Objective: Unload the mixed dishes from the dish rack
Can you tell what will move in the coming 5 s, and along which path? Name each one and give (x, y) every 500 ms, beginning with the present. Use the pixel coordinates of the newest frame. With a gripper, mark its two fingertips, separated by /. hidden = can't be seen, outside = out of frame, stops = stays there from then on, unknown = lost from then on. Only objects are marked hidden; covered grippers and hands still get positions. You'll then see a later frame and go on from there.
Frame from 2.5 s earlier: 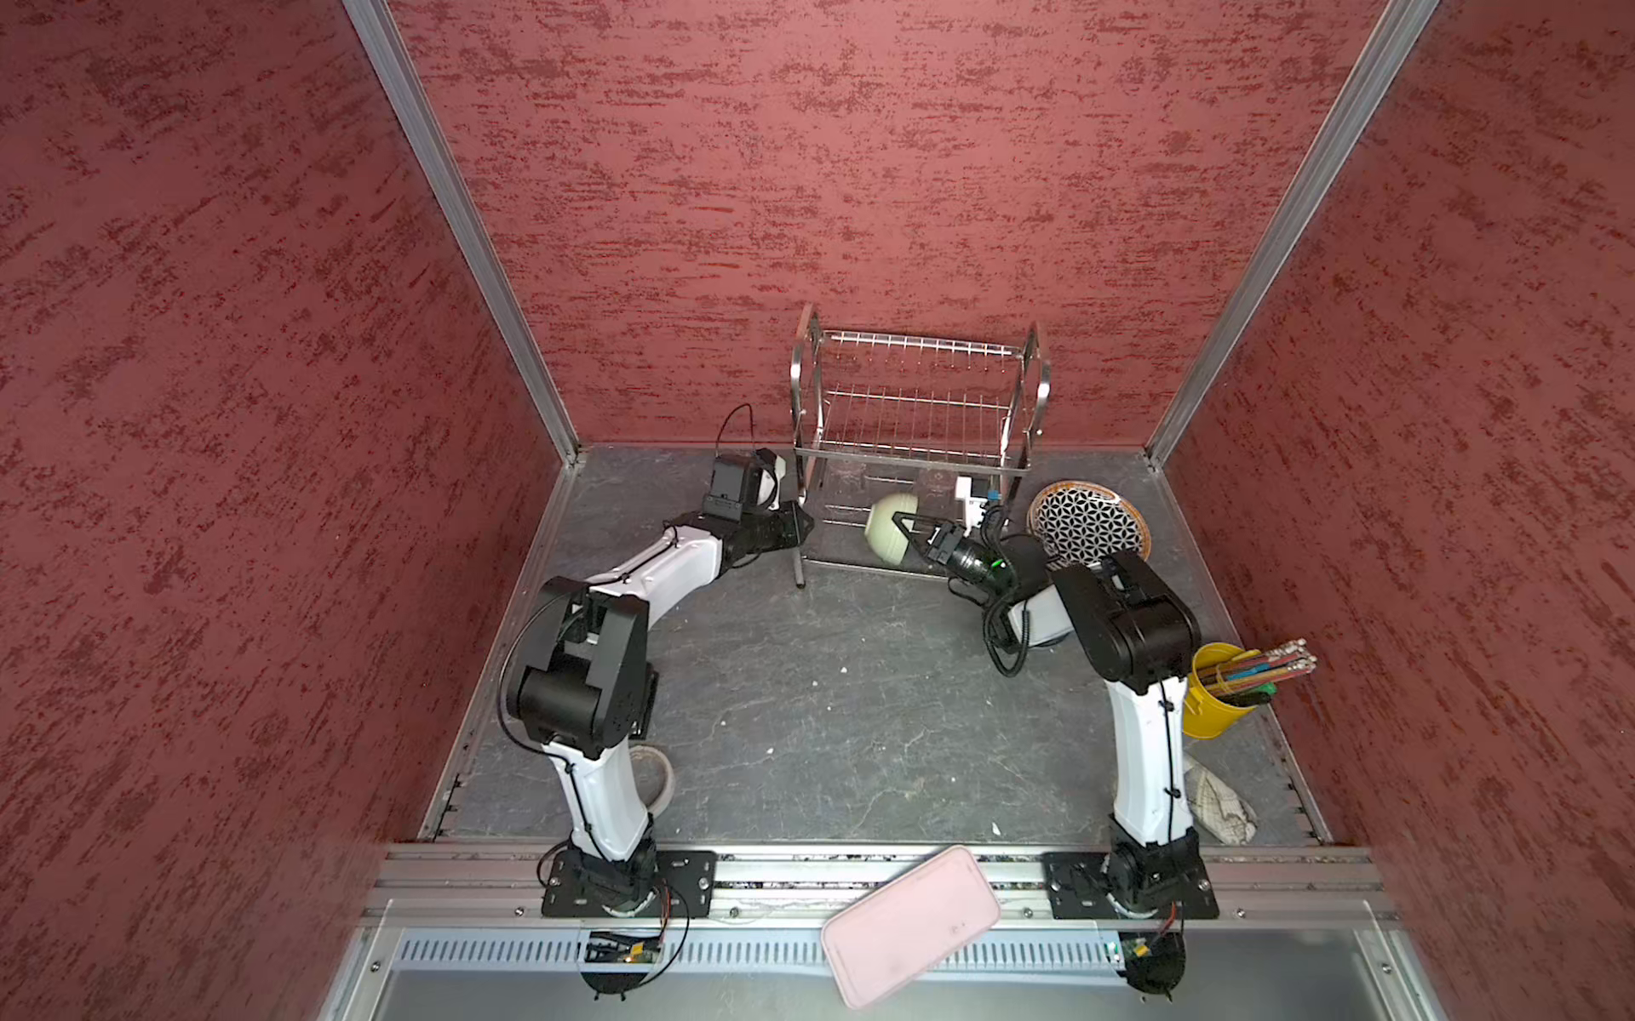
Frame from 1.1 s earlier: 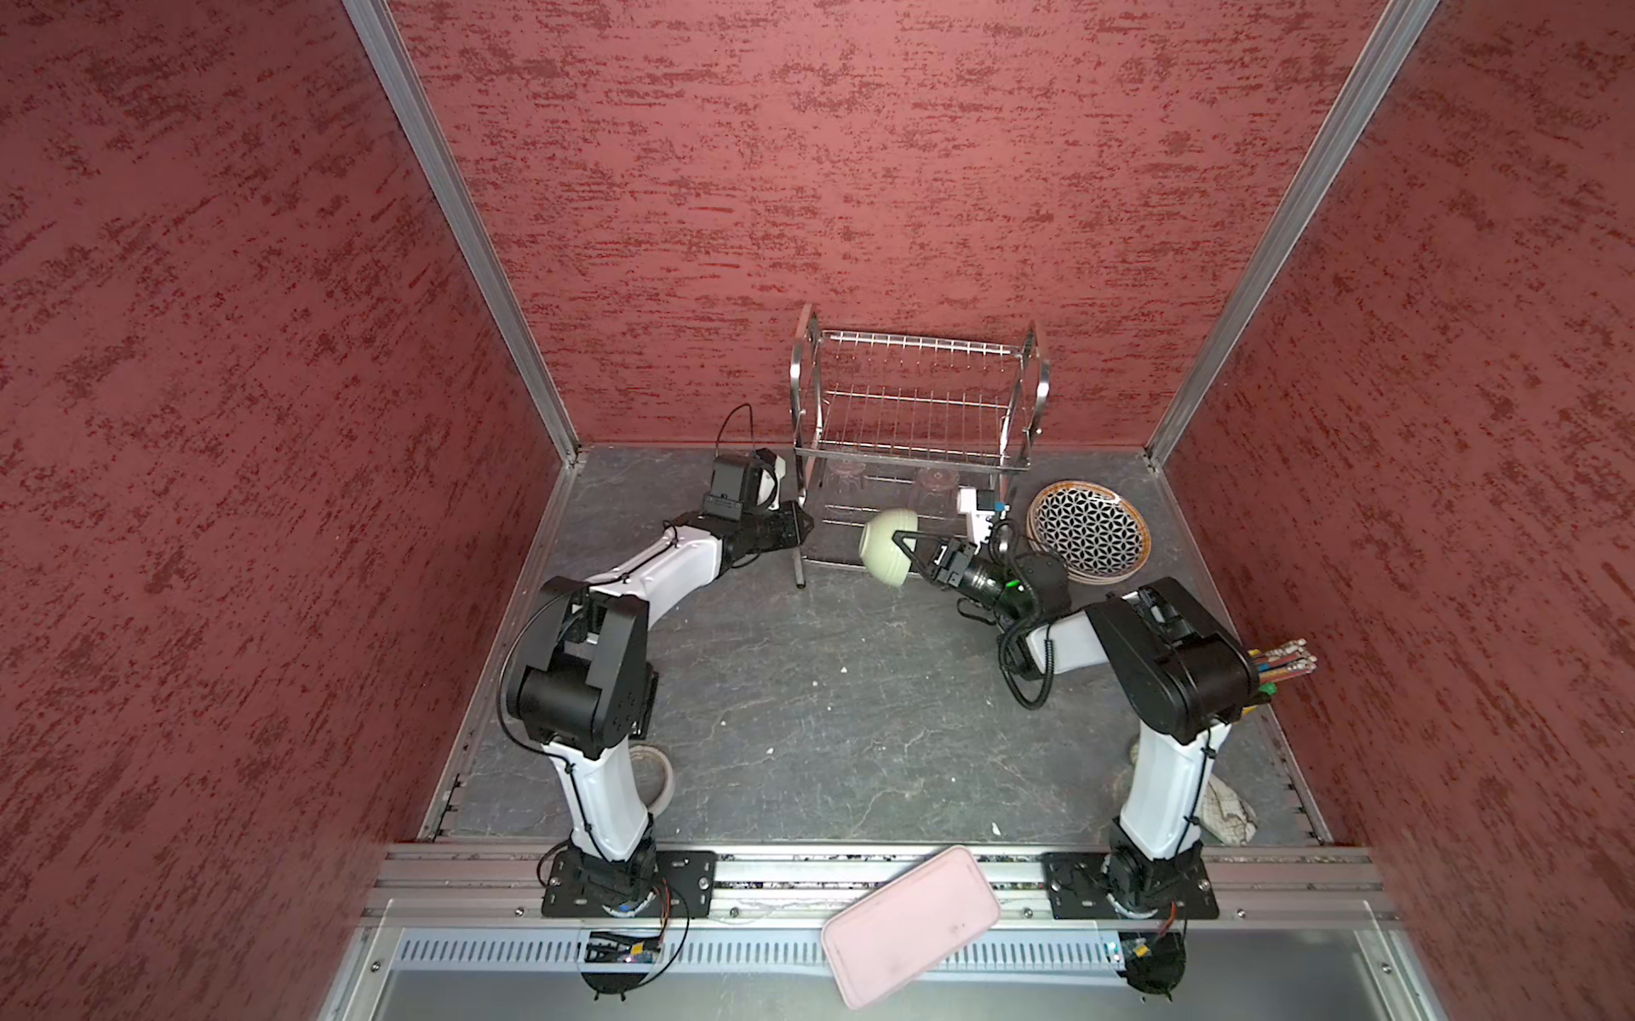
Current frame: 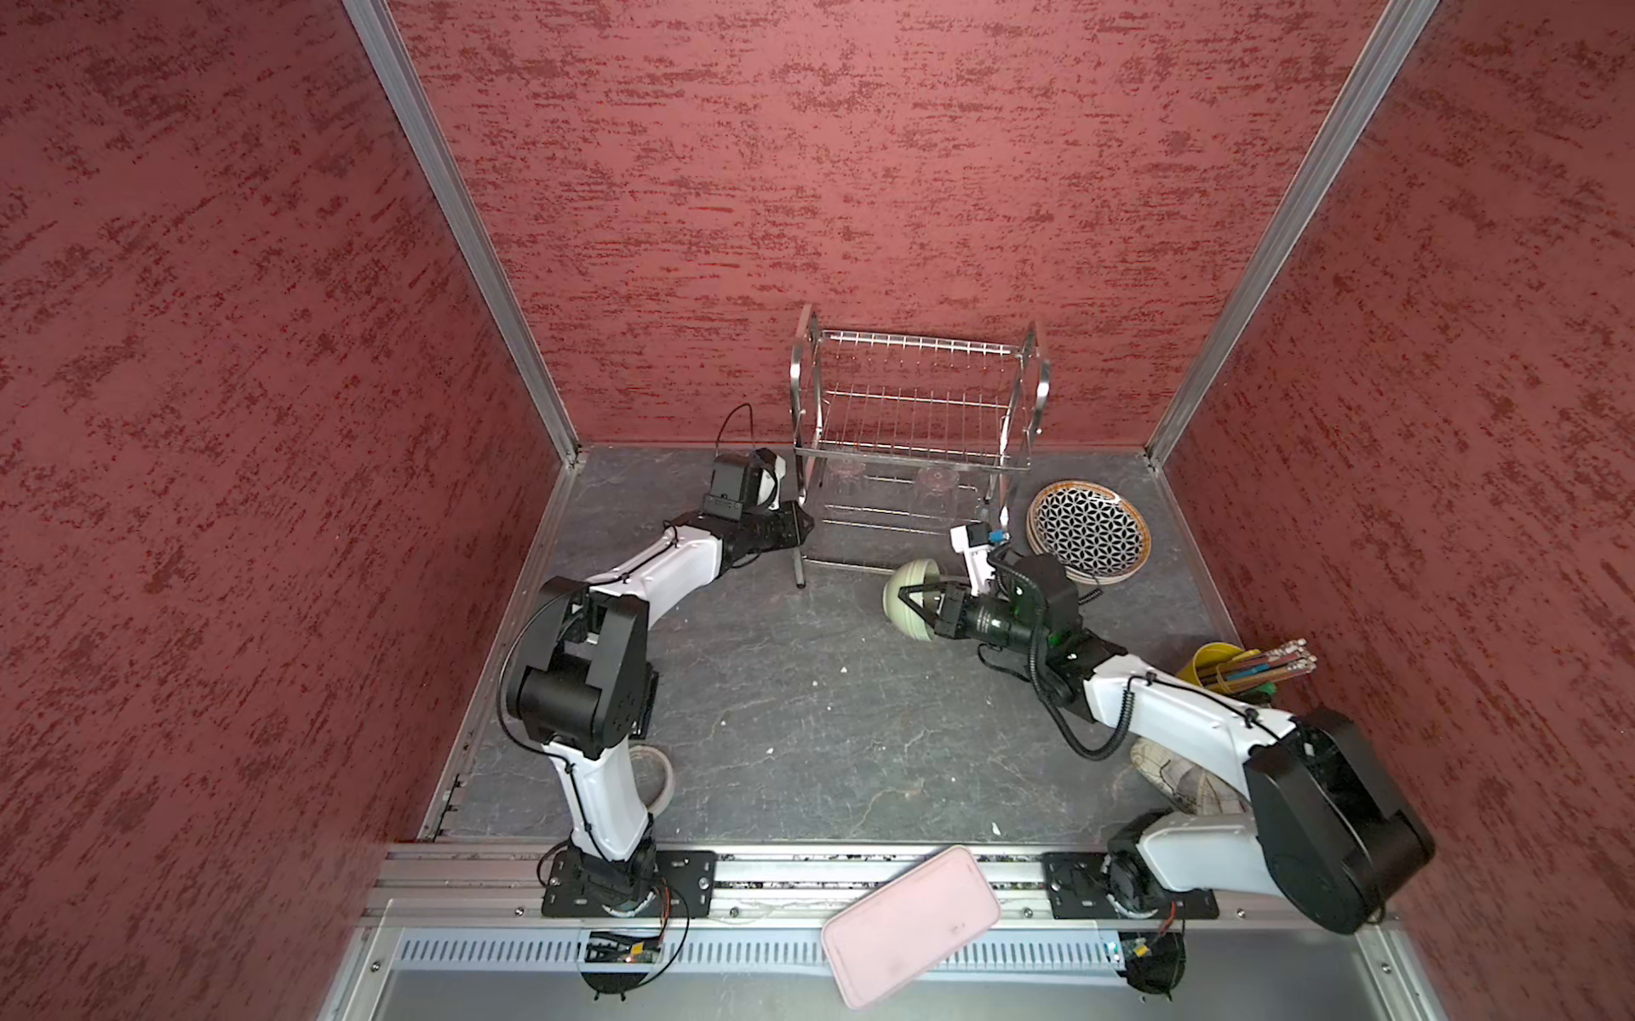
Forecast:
pale green bowl: (910, 597) (922, 607) (959, 606) hidden (1027, 607) stops
robot's right gripper: (899, 593)/(900, 593) (903, 607)/(905, 607) (936, 610)/(939, 610) (969, 602)/(972, 602) (997, 601)/(1001, 601) (1006, 596)/(1009, 596) (1003, 602)/(1007, 603) (1002, 602)/(1007, 602) (997, 599)/(1018, 599) (1015, 594)/(1029, 595) (1070, 608)/(1084, 613)

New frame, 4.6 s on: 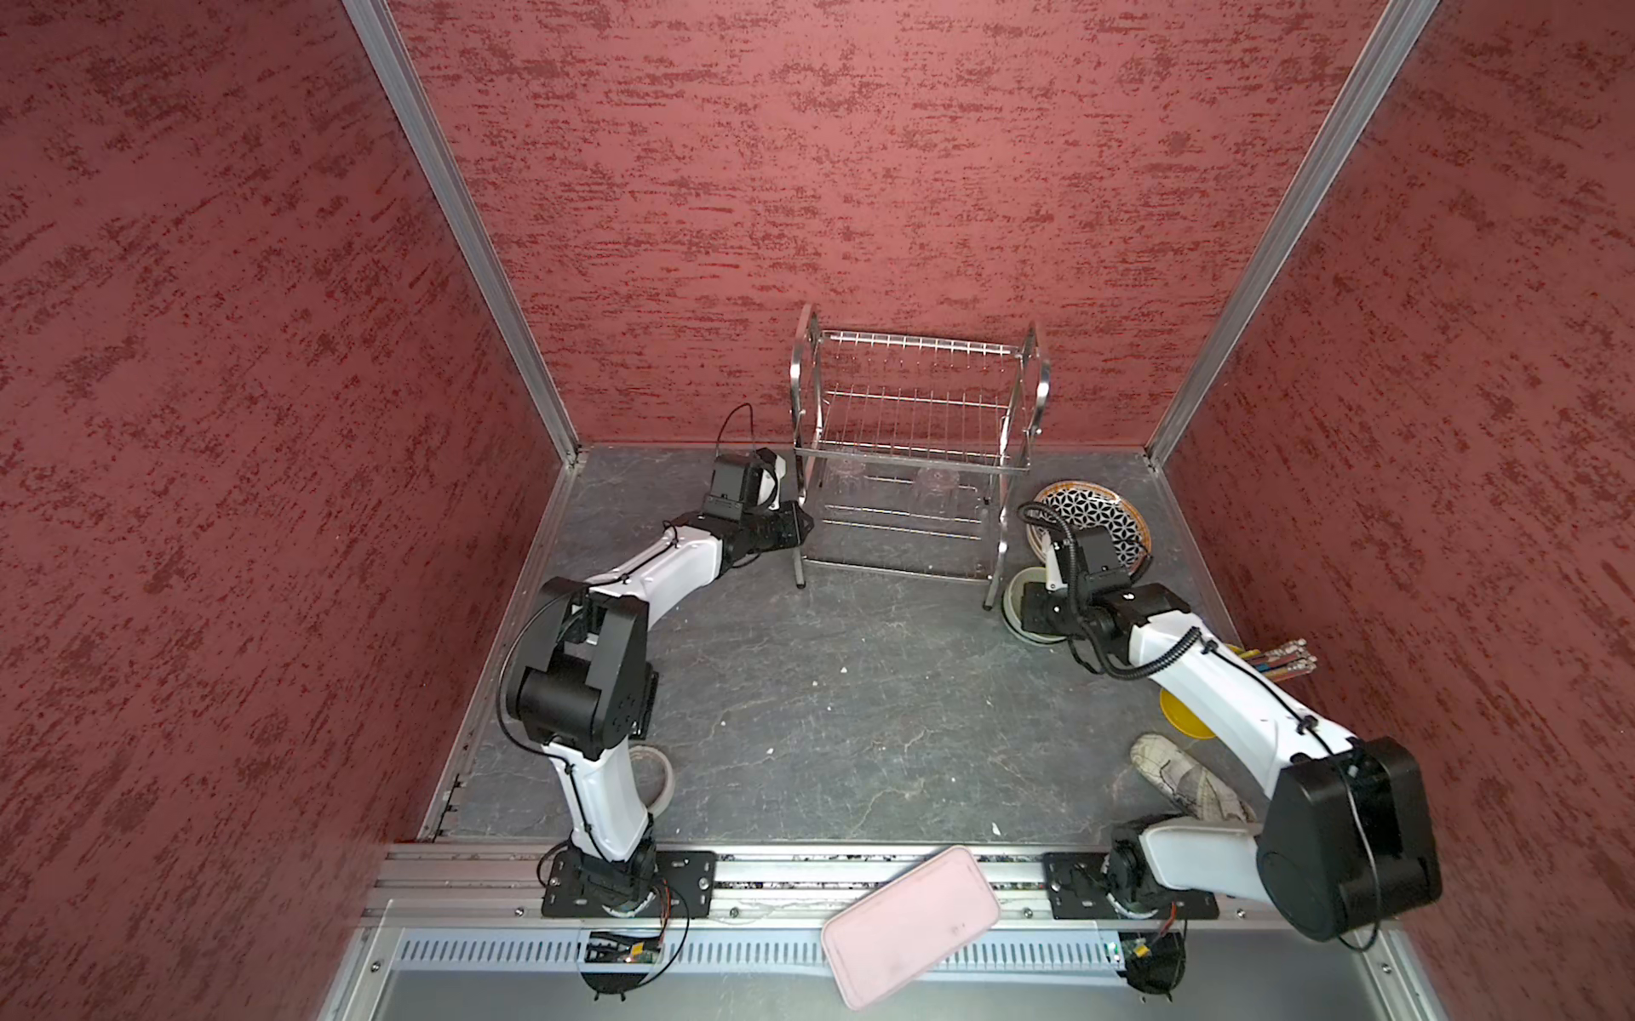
robot's right gripper: (1025, 606)/(1039, 608) (1067, 609)/(1081, 615) (1073, 605)/(1080, 608) (1075, 605)/(1075, 606) (1071, 599)/(1085, 605) (1062, 595)/(1072, 600) (1060, 595)/(1072, 601) (1035, 581)/(1035, 581) (1006, 597)/(1006, 597) (1003, 599)/(1004, 599) (1012, 588)/(1013, 588)

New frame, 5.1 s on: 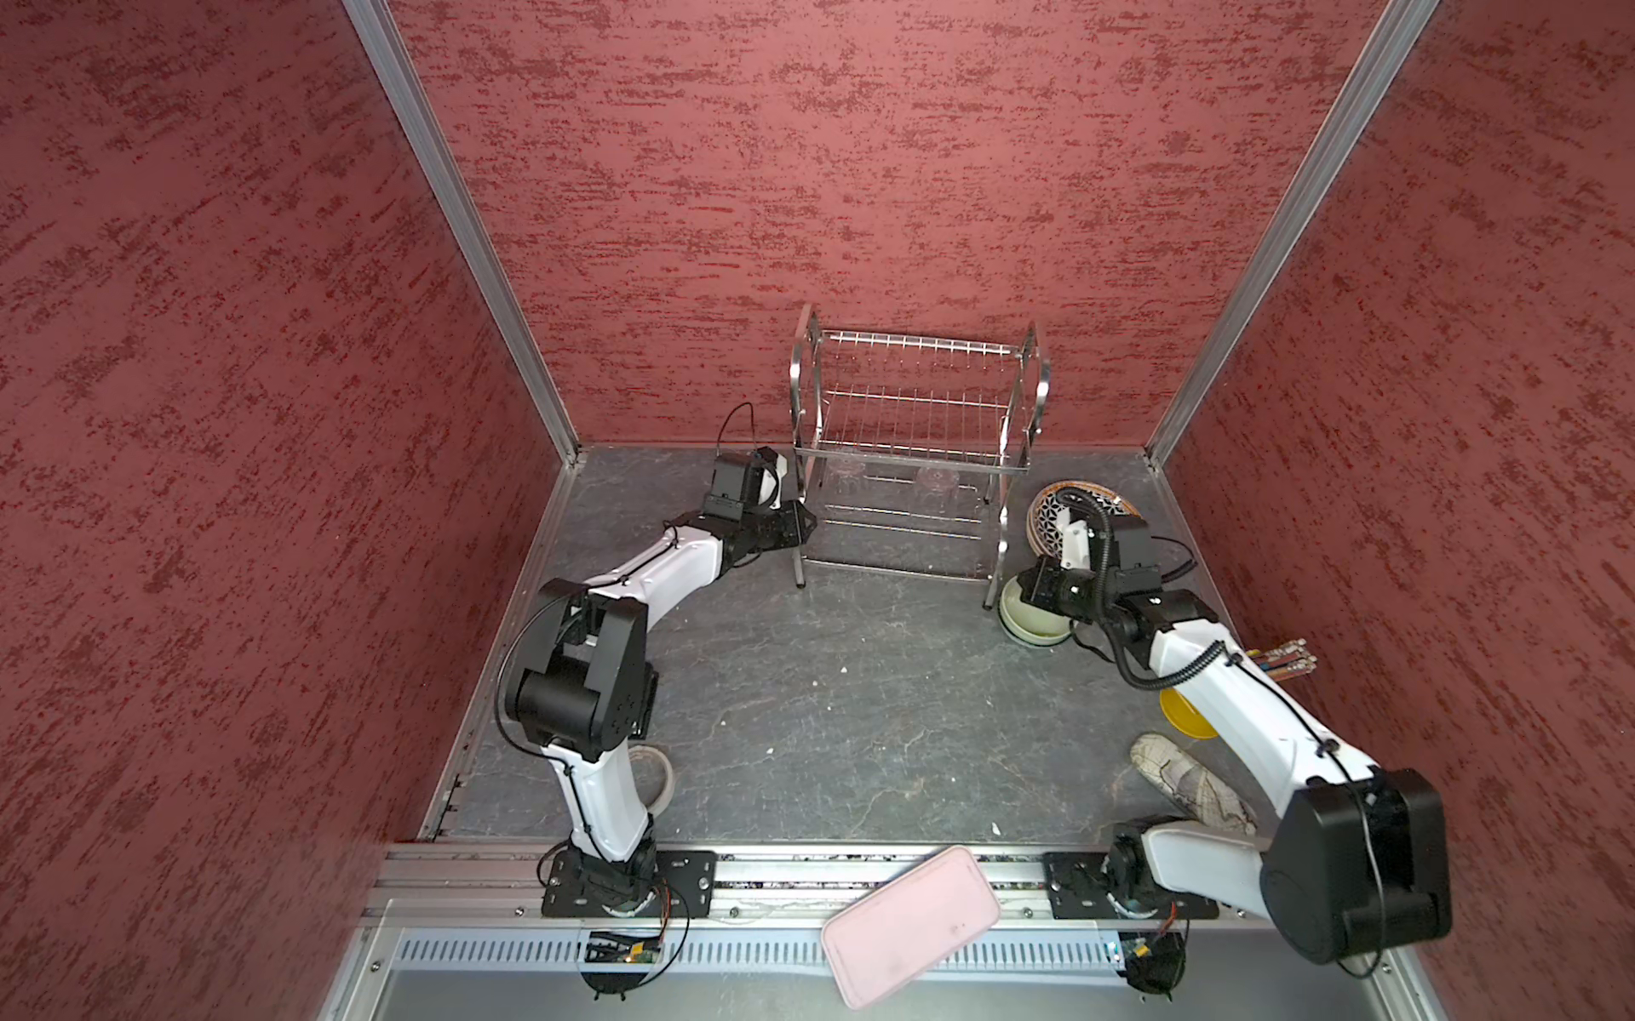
robot's right gripper: (1016, 578)/(1016, 578) (998, 562)/(1001, 563) (959, 577)/(983, 577) (927, 543)/(980, 540) (913, 514)/(966, 512) (905, 498)/(958, 494) (899, 482)/(952, 479) (901, 476)/(945, 474) (906, 480)/(946, 478) (907, 492)/(946, 491) (905, 491)/(941, 495)

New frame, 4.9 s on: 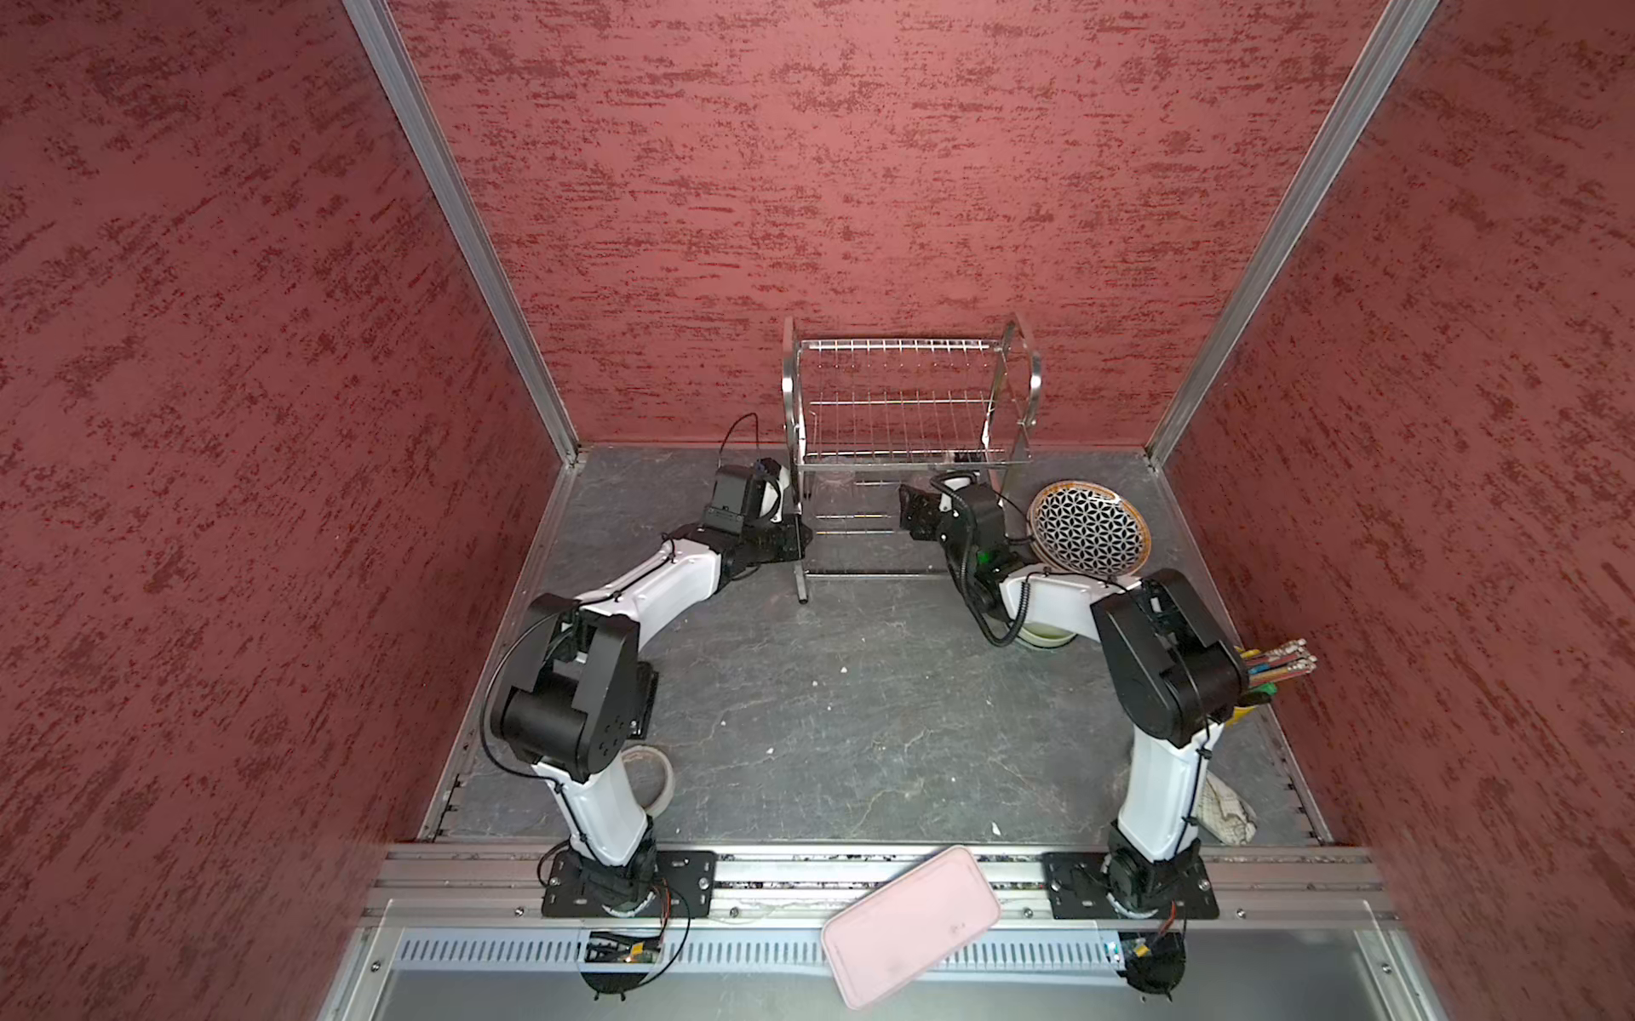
clear drinking glass: (917, 500) (911, 513) (904, 525) (892, 546) (894, 546) (894, 546) (900, 545) (904, 541) stops
robot's left gripper: (803, 535)/(810, 534) (803, 535)/(810, 534) (802, 535)/(811, 534) (791, 523)/(817, 520) (779, 540)/(814, 537) (799, 563)/(838, 565) (868, 573)/(899, 576) (879, 570)/(904, 573) (892, 563)/(921, 567) (917, 555)/(926, 556) (925, 553)/(929, 554)
robot's right gripper: (904, 487)/(942, 490) (901, 497)/(933, 504) (895, 497)/(922, 508) (891, 516)/(911, 529) (897, 519)/(912, 533) (906, 523)/(912, 538) (916, 520)/(919, 534) (918, 516)/(921, 530) (917, 517)/(920, 531) (919, 512)/(921, 526) (924, 505)/(922, 521)

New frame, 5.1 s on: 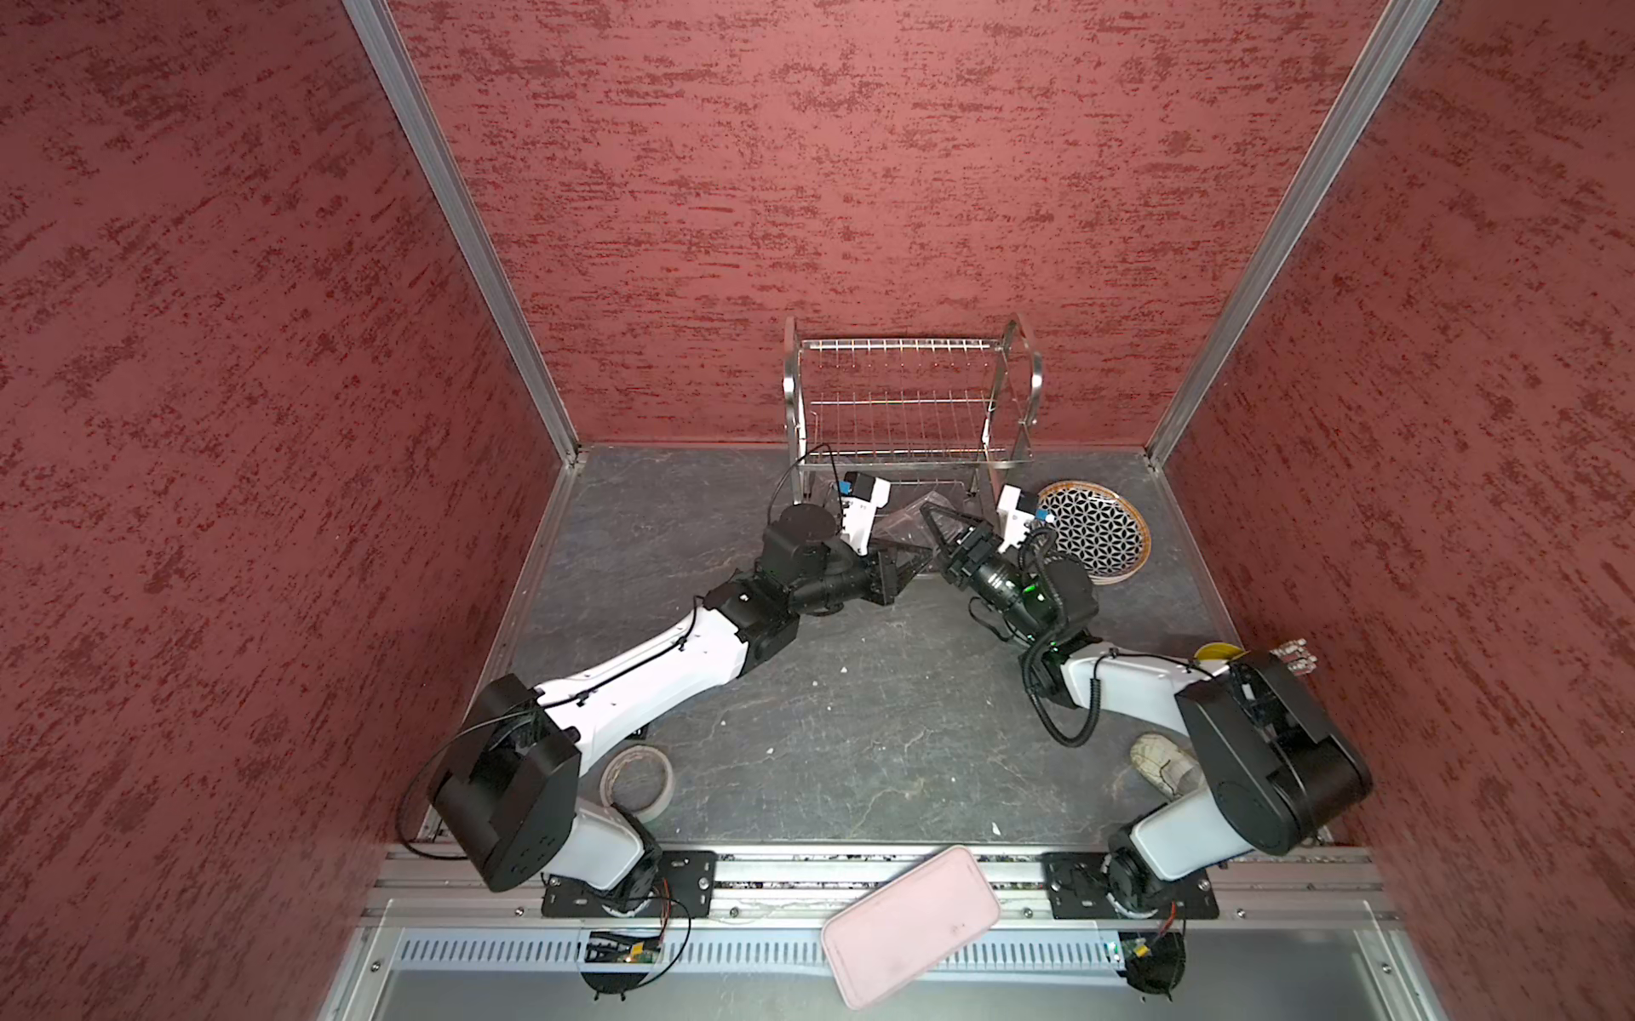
clear drinking glass: (910, 531) (899, 537) (878, 567) hidden hidden hidden hidden hidden (945, 648) stops
robot's left gripper: (925, 553)/(929, 553) (910, 557)/(912, 557) (883, 587)/(886, 587) (894, 625)/(896, 626) (940, 651)/(943, 652) (949, 665)/(951, 667) (953, 674)/(955, 675) (956, 674)/(960, 678) (954, 672)/(964, 682) (973, 633)/(988, 646) (941, 601)/(972, 627)
robot's right gripper: (923, 506)/(921, 523) (922, 520)/(923, 538) (935, 528)/(946, 545) (966, 542)/(999, 560) (1028, 542)/(1070, 564) (1082, 546)/(1124, 572) (1081, 547)/(1124, 574) (1080, 550)/(1123, 577) (1080, 552)/(1124, 578) (1077, 552)/(1121, 579) (1042, 553)/(1090, 576)

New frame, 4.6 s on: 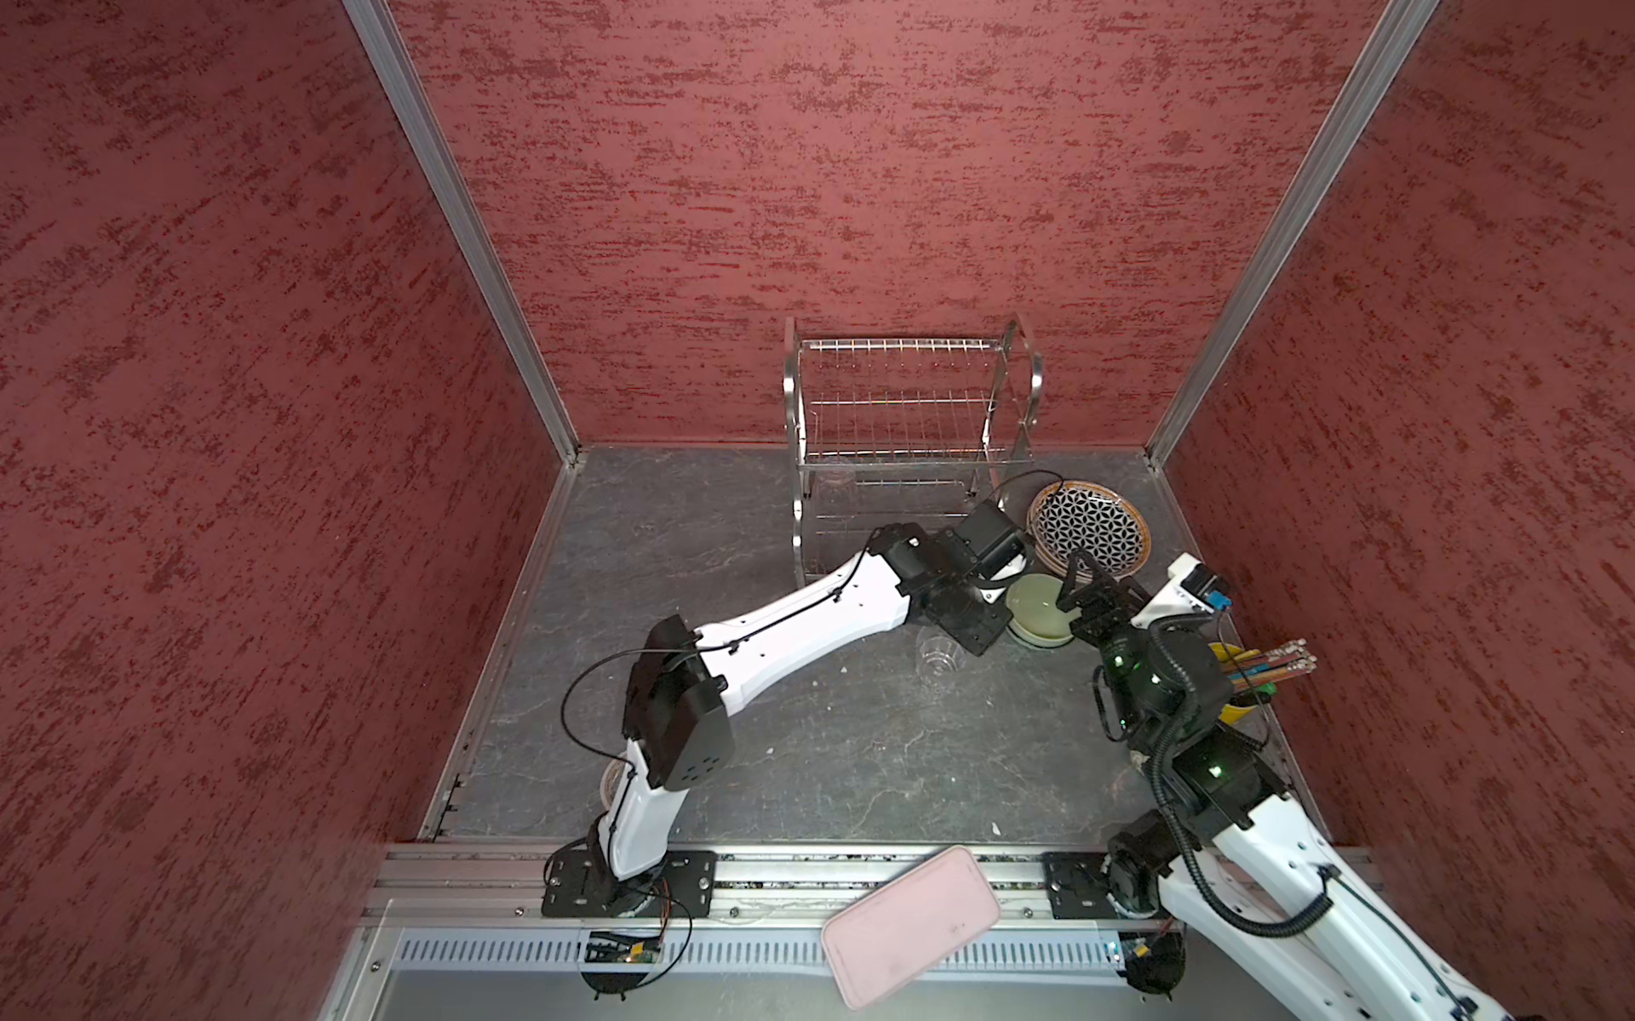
robot's left gripper: (976, 620)/(992, 634) (915, 581)/(955, 609) (804, 568)/(869, 580) (753, 567)/(813, 557) (768, 580)/(816, 569) (781, 561)/(818, 552) (789, 548)/(809, 544) stops
robot's right gripper: (1074, 552)/(1119, 579) (1016, 556)/(1064, 575) (921, 568)/(980, 568) (849, 549)/(907, 530) (836, 541)/(889, 523) (831, 511)/(882, 496) (828, 511)/(878, 498) (826, 507)/(877, 497) (828, 495)/(879, 489) (822, 486)/(871, 484) (822, 475)/(873, 474)

